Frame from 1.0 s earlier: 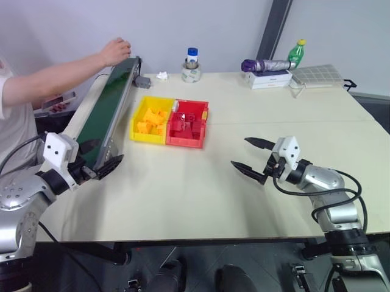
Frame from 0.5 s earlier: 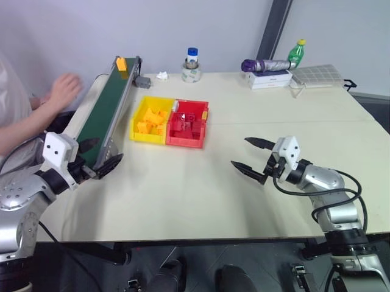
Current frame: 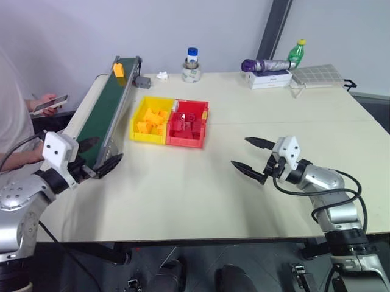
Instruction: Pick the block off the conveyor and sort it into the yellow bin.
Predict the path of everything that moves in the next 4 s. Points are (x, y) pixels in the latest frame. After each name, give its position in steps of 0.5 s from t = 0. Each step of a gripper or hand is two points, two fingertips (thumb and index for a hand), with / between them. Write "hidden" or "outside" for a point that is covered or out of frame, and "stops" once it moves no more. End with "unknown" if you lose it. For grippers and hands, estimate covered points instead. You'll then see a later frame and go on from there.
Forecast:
yellow block: (118, 70) (116, 77) (115, 84) (110, 93) (106, 103) (101, 113) (94, 124) (112, 111) (143, 92)
left gripper: (99, 137)/(123, 153) (64, 140)/(95, 149) (19, 145)/(58, 144) (29, 139)/(68, 137) (39, 131)/(78, 128) (58, 119)/(93, 114) (77, 126)/(99, 123) (104, 113)/(121, 110) (135, 94)/(152, 91)
hand on the right: (49, 143)/(58, 139) (50, 140)/(60, 137) (52, 136)/(62, 133) outside outside outside (50, 137)/(59, 136) (51, 136)/(61, 134) (53, 134)/(63, 133)

